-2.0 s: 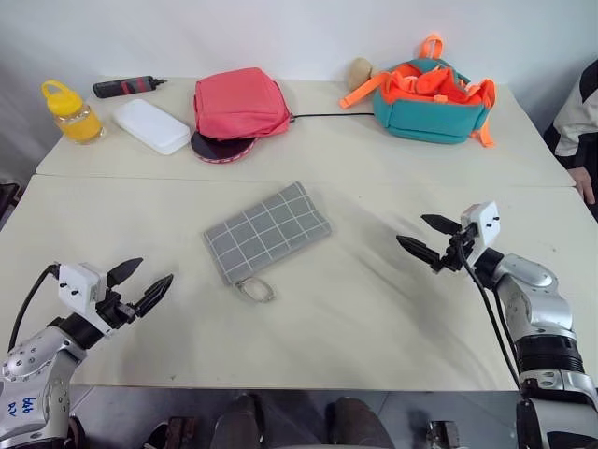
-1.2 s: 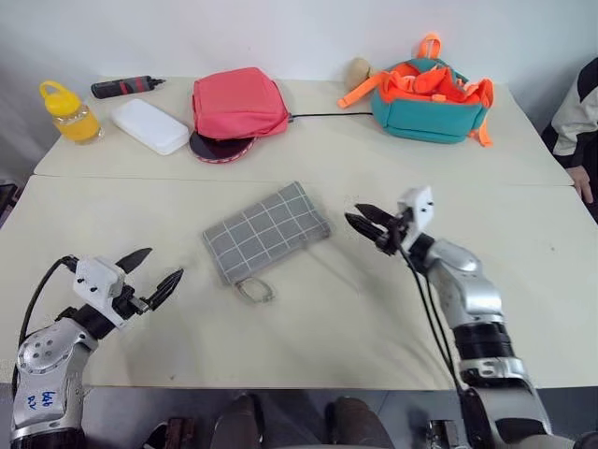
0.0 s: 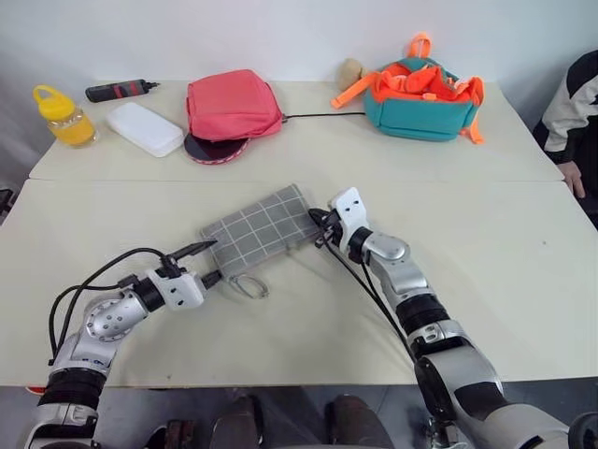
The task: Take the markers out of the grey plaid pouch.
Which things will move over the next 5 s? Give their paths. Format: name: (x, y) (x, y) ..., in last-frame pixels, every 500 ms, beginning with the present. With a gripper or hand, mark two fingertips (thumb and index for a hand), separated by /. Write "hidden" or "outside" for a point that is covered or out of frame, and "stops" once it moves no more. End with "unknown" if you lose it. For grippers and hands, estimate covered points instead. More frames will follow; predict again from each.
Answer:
grey plaid pouch: (262, 233) (262, 223) (273, 219) (300, 210) (300, 210) (292, 215) (286, 225) (287, 225) (290, 221) (293, 220) (301, 223)
left gripper: (218, 240)/(227, 269) (223, 241)/(220, 250) (233, 237)/(229, 246) (266, 228)/(264, 238) (267, 227)/(265, 237) (259, 238)/(256, 247) (243, 249)/(238, 258) (243, 247)/(239, 256) (249, 241)/(246, 250) (254, 239)/(251, 248) (265, 234)/(260, 244)
right gripper: (308, 210)/(309, 214) (309, 212)/(310, 217) (311, 217)/(296, 237) (290, 261)/(270, 280) (281, 255)/(274, 261) (309, 239)/(307, 243) (363, 223)/(359, 229) (360, 224)/(354, 233) (330, 210)/(329, 214) (316, 229)/(314, 235) (310, 226)/(303, 241)
human hand: (571, 191)/(582, 197) (574, 192)/(584, 198) (589, 200)/(596, 209) outside outside (593, 199)/(596, 206) (584, 194)/(595, 203) (579, 190)/(590, 197) (571, 184)/(583, 193) (568, 183)/(579, 192) (565, 182)/(577, 190)

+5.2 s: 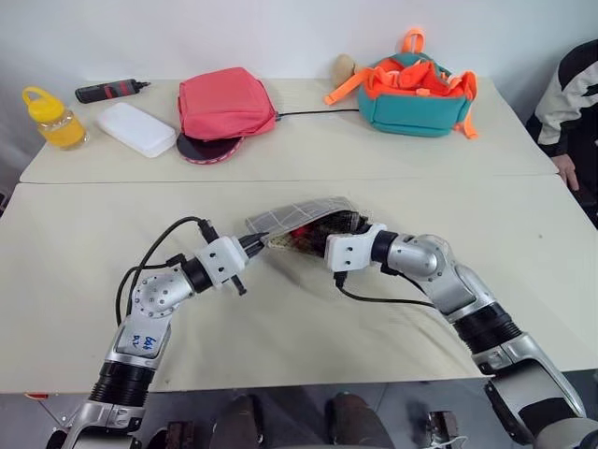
grey plaid pouch: (305, 224) (311, 218) (320, 206) (332, 222) (338, 228) (337, 228) (336, 229) (336, 230) (336, 235) (339, 247) (343, 248)
left gripper: (269, 232)/(264, 242) (274, 231)/(272, 239) (279, 225)/(282, 229) (291, 236)/(293, 240) (296, 242)/(299, 247) (297, 244)/(300, 249) (298, 245)/(301, 249) (297, 245)/(300, 249) (297, 247)/(300, 250) (297, 253)/(300, 257) (300, 256)/(303, 260)
right gripper: (307, 224)/(299, 243) (311, 215)/(304, 235) (310, 208)/(307, 219) (317, 220)/(318, 238) (323, 222)/(328, 247) (323, 222)/(329, 248) (324, 223)/(329, 246) (327, 227)/(330, 241) (330, 233)/(331, 241) (334, 244)/(337, 254) (335, 245)/(339, 256)
human hand: (564, 181)/(576, 190) (565, 182)/(577, 191) (567, 183)/(578, 192) (561, 180)/(573, 189) (555, 177)/(567, 186) (552, 176)/(564, 185) (552, 176)/(564, 186) (556, 177)/(567, 186) (558, 177)/(569, 187) (552, 178)/(564, 186) (549, 180)/(561, 189)

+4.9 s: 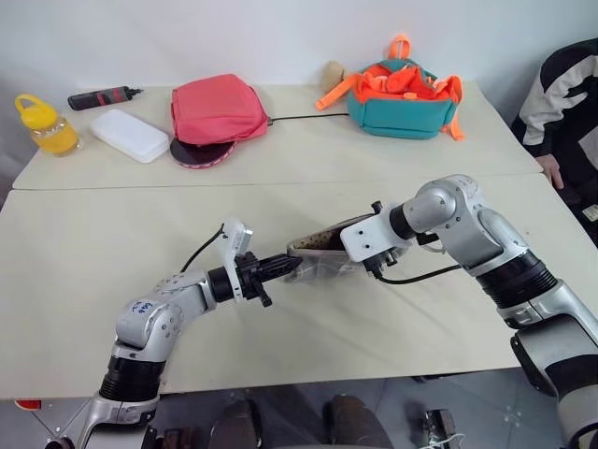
grey plaid pouch: (342, 248) (345, 249) (349, 251) (348, 252) (345, 242) (331, 221) (310, 198) (321, 203) (325, 206) (328, 206) (334, 210)
black marker with red cap: hidden hidden hidden hidden hidden (335, 195) (371, 136) (425, 212) (429, 224) stops
left gripper: (300, 256)/(303, 260) (302, 256)/(305, 260) (306, 256)/(309, 260) (306, 255)/(309, 259) (304, 250)/(308, 254) (295, 236)/(298, 240) (270, 223)/(273, 226) (280, 226)/(283, 230) (283, 227)/(286, 231) (287, 228)/(290, 232) (295, 232)/(298, 235)
right gripper: (335, 245)/(338, 256) (338, 245)/(342, 256) (343, 250)/(346, 258) (344, 252)/(345, 257) (340, 233)/(341, 239) (336, 194)/(336, 204) (373, 136)/(373, 150) (425, 207)/(425, 216) (430, 218)/(429, 236) (397, 192)/(395, 224) (340, 166)/(339, 196)
human hand: (548, 180)/(561, 188) (551, 183)/(563, 192) (554, 185)/(565, 195) (556, 186)/(568, 195) (564, 184)/(576, 194) (566, 182)/(578, 193) outside (551, 169)/(563, 179) (552, 171)/(564, 181) (557, 172)/(569, 182) (561, 174)/(573, 184)

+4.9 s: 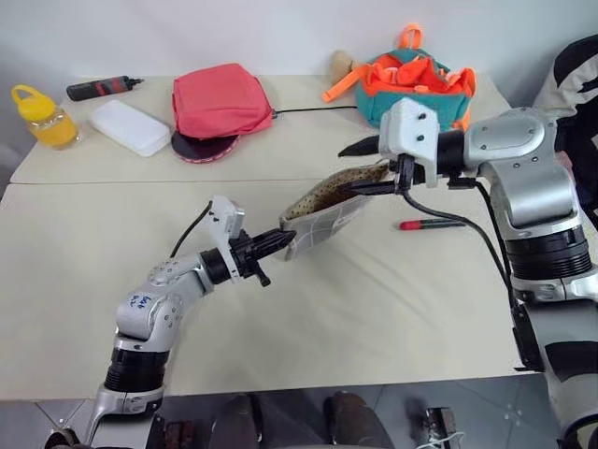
grey plaid pouch: (333, 208) (339, 221) (345, 236) (343, 243) (337, 240) (334, 240) (335, 240) (335, 237) stops
black marker with red cap: (434, 224) (427, 220) hidden hidden (419, 223) (417, 223) hidden hidden (430, 223) (424, 223) (420, 224)
left gripper: (293, 230)/(296, 234) (302, 238)/(305, 242) (305, 249)/(308, 253) (305, 257)/(308, 260) (299, 251)/(302, 255) (296, 250)/(299, 254) stops
right gripper: (337, 155)/(336, 188) (346, 206)/(348, 224) (339, 231)/(344, 247) (331, 243)/(335, 255) (321, 244)/(325, 256) (317, 244)/(321, 255) (316, 246)/(319, 255) (323, 237)/(326, 246) (328, 224)/(332, 237) (317, 229)/(322, 250) (312, 232)/(319, 254)
human hand: (564, 175)/(576, 185) (551, 172)/(563, 182) (550, 173)/(562, 182) (546, 172)/(558, 181) (541, 171)/(553, 179) (536, 171)/(548, 180) (533, 172)/(545, 181) (544, 174)/(555, 183) (552, 176)/(564, 185) (548, 174)/(560, 184) (544, 174)/(555, 183)

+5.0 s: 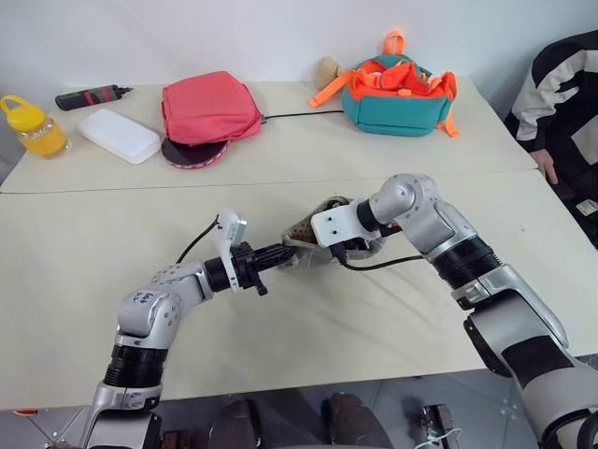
grey plaid pouch: (335, 234) (337, 230) (345, 211) (335, 223) (338, 203) (335, 201) (339, 206) (338, 204) (337, 198) (335, 202) (335, 207)
left gripper: (295, 246)/(298, 250) (299, 247)/(302, 251) (303, 229)/(306, 234) (310, 221)/(313, 225) (304, 219)/(308, 226) (299, 205)/(303, 209) (308, 213)/(312, 218) (306, 212)/(309, 217) (299, 208)/(303, 212) (301, 207)/(305, 211) (305, 207)/(308, 210)
right gripper: (312, 232)/(319, 254) (317, 231)/(323, 253) (335, 213)/(337, 227) (321, 225)/(324, 240) (325, 207)/(327, 219) (326, 200)/(328, 214) (321, 206)/(324, 230) (321, 205)/(325, 226) (326, 199)/(328, 212) (328, 206)/(330, 217) (330, 213)/(332, 224)

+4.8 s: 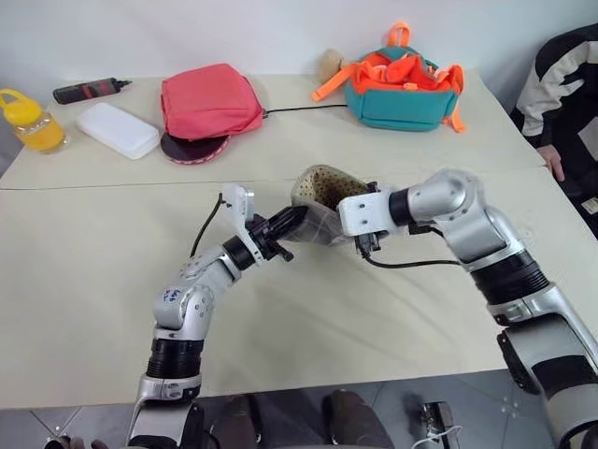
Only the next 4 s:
grey plaid pouch: (333, 208) (339, 206) (346, 220) (342, 226) (314, 219) (254, 210) (194, 201) (197, 203) (205, 204)
green highlighter marker: hidden hidden hidden (352, 224) (354, 226) (371, 236) (388, 245) (386, 247) (392, 249)
left gripper: (305, 205)/(308, 209) (305, 210)/(308, 213) (306, 230)/(309, 234) (300, 236)/(303, 240) (274, 231)/(278, 236) (218, 229)/(221, 236) (162, 226)/(165, 235) (173, 242)/(192, 257) (175, 260)/(209, 280)
right gripper: (328, 216)/(330, 227) (333, 207)/(335, 219) (336, 221)/(338, 233) (350, 224)/(350, 237) (360, 220)/(360, 235) (374, 228)/(373, 244) (387, 237)/(386, 254) (379, 221)/(369, 246) (377, 233)/(353, 260)

